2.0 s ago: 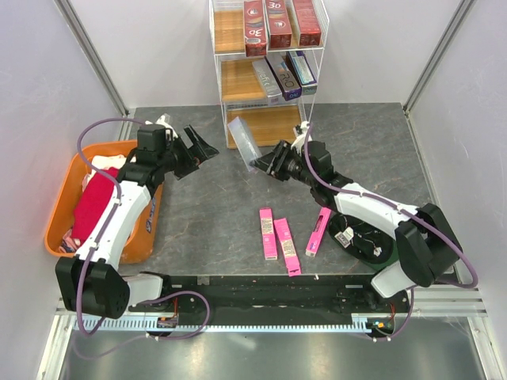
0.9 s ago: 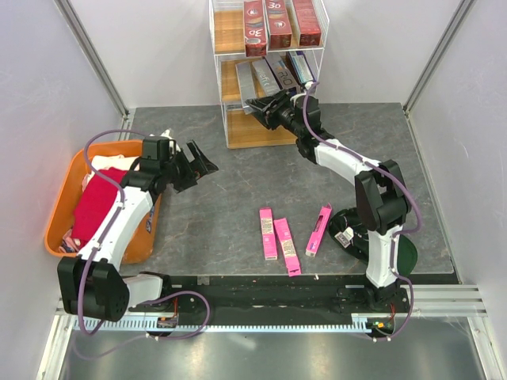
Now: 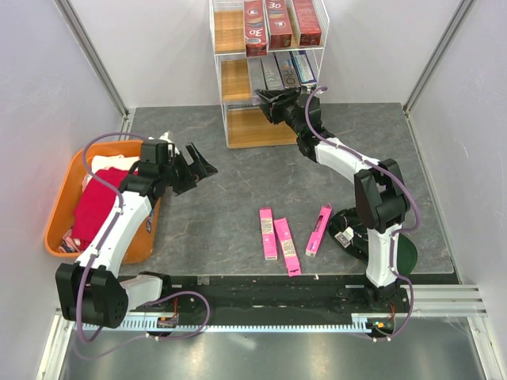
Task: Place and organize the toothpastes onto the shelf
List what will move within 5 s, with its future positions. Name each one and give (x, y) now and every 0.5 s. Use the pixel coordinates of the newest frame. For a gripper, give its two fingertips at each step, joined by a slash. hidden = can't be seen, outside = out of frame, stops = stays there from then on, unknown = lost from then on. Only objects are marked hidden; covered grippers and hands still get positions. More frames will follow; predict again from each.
pink toothpaste box: (269, 234) (269, 234) (269, 234) (269, 234) (269, 234) (268, 233) (252, 206) (241, 186) (241, 187) (251, 178) (272, 159)
robot's left gripper: (196, 183)/(216, 170) (196, 184)/(215, 171) (206, 192)/(226, 181) (237, 216)/(260, 211) (256, 215)/(275, 212) (264, 213)/(274, 211) (242, 190)/(249, 185) (228, 172)/(232, 166) (229, 170)/(232, 164) (222, 176)/(228, 160) (203, 176)/(217, 161)
robot's right gripper: (259, 92)/(260, 100) (260, 86)/(263, 106) (268, 114)/(276, 131) (280, 157)/(296, 169) (283, 176)/(300, 187) (284, 178)/(301, 189) (280, 182)/(299, 189) (250, 206)/(269, 204) (253, 200)/(259, 200) (254, 197)/(260, 197) (276, 178)/(281, 180)

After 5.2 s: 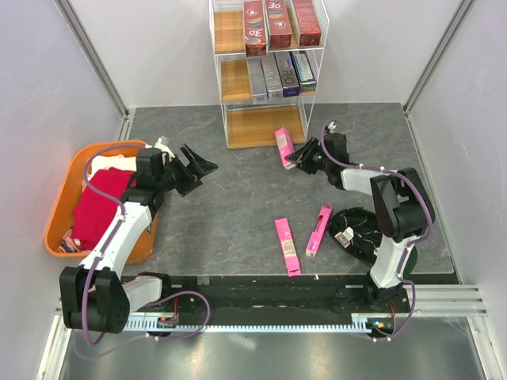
pink toothpaste box: (285, 148) (288, 135) (293, 134) (295, 134) (295, 128) (295, 123) stops
pink toothpaste box: (288, 247) (288, 247) (288, 247) (288, 247) (288, 247) (288, 247) (288, 247) (288, 247) (281, 243) (259, 227) (249, 216)
robot's left gripper: (202, 181)/(216, 166) (202, 188)/(217, 173) (203, 193)/(217, 178) (203, 194)/(217, 179) (203, 195)/(217, 180) (219, 205)/(235, 192) (267, 216)/(286, 211) (279, 230)/(296, 230) (282, 228)/(293, 228) (247, 204)/(256, 201) (220, 194)/(226, 188)
robot's right gripper: (287, 159)/(291, 162) (288, 143)/(292, 147) (290, 139)/(301, 153) (295, 155)/(300, 162) (293, 148)/(294, 151) (294, 154)/(296, 157) (304, 163)/(307, 166) (308, 175)/(312, 178) (305, 171)/(319, 178) (291, 179)/(311, 185) (257, 200)/(279, 197)

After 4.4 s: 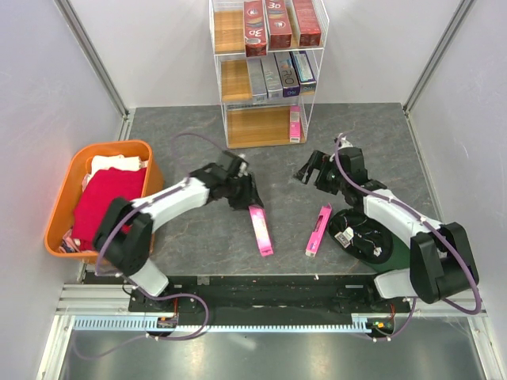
pink toothpaste box: (261, 229) (251, 217) (240, 206) (235, 200) (242, 195) (256, 178) (270, 153) (277, 140) (284, 130) stops
robot's left gripper: (253, 208)/(263, 206) (220, 194)/(225, 188) (223, 192)/(226, 185) (222, 188)/(225, 181) (221, 193)/(226, 179) (201, 189)/(216, 174) (197, 197)/(214, 183) (197, 197)/(214, 184) (197, 198)/(214, 184) (199, 201)/(216, 188) (200, 204)/(216, 191)
robot's right gripper: (296, 175)/(315, 182) (261, 197)/(284, 196) (239, 207)/(257, 203) (239, 214)/(251, 211) (243, 212)/(250, 210) (262, 190)/(268, 191) (273, 163)/(277, 167) (276, 147)/(279, 153) (282, 138)/(285, 143) (281, 135)/(286, 149) (284, 147)/(288, 156)

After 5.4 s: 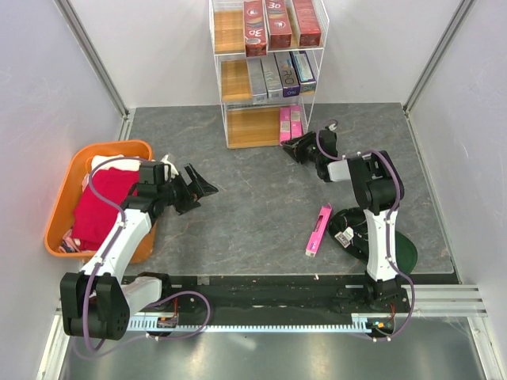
pink toothpaste box: (318, 230) (318, 230) (318, 230) (318, 230) (318, 230) (317, 230) (276, 228) (228, 196) (220, 197) (218, 193) (218, 190)
robot's left gripper: (200, 203)/(216, 190) (206, 207)/(223, 195) (248, 210)/(269, 206) (299, 213)/(321, 216) (311, 212)/(330, 215) (322, 211)/(331, 213) (277, 207)/(285, 206) (218, 176)/(222, 172) (206, 180)/(206, 175) (203, 176)/(203, 171) (203, 175)/(202, 169)
robot's right gripper: (283, 143)/(285, 148) (284, 151)/(289, 160) (297, 144)/(312, 156) (313, 140)/(332, 151) (320, 141)/(339, 152) (322, 140)/(341, 152) (317, 144)/(336, 154) (280, 162)/(298, 168) (255, 187)/(265, 196) (237, 206)/(242, 216) (231, 207)/(233, 215)

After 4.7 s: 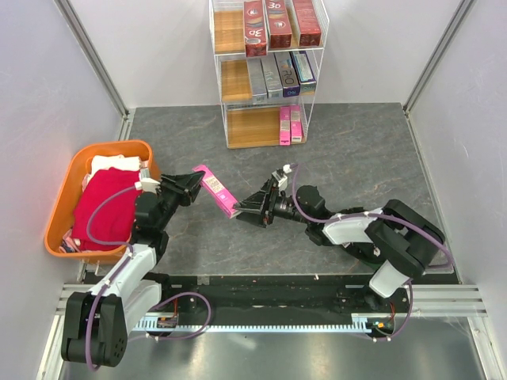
pink toothpaste box: (217, 192) (218, 190) (226, 183) (244, 166) (258, 148) (267, 138) (269, 131) (276, 126) stops
robot's left gripper: (203, 176)/(203, 171) (202, 173)/(202, 168) (200, 181)/(203, 165) (182, 183)/(197, 167) (179, 187)/(196, 172) (179, 188)/(196, 173) (180, 188)/(196, 174) (181, 189)/(198, 175) (182, 190)/(199, 176) (182, 189)/(200, 177) (182, 185)/(201, 175)
robot's right gripper: (234, 207)/(237, 216) (231, 207)/(232, 211) (237, 199)/(238, 204) (257, 185)/(260, 189) (262, 161)/(265, 166) (268, 150)/(271, 155) (272, 143)/(274, 148) (274, 136)/(275, 141) (272, 127)/(275, 141) (276, 143)/(284, 158) (293, 146)/(310, 157)

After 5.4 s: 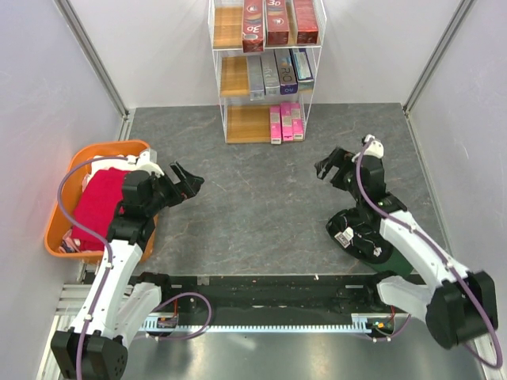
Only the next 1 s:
robot's right gripper: (317, 164)/(339, 172) (327, 176)/(351, 183) (329, 177)/(353, 184)

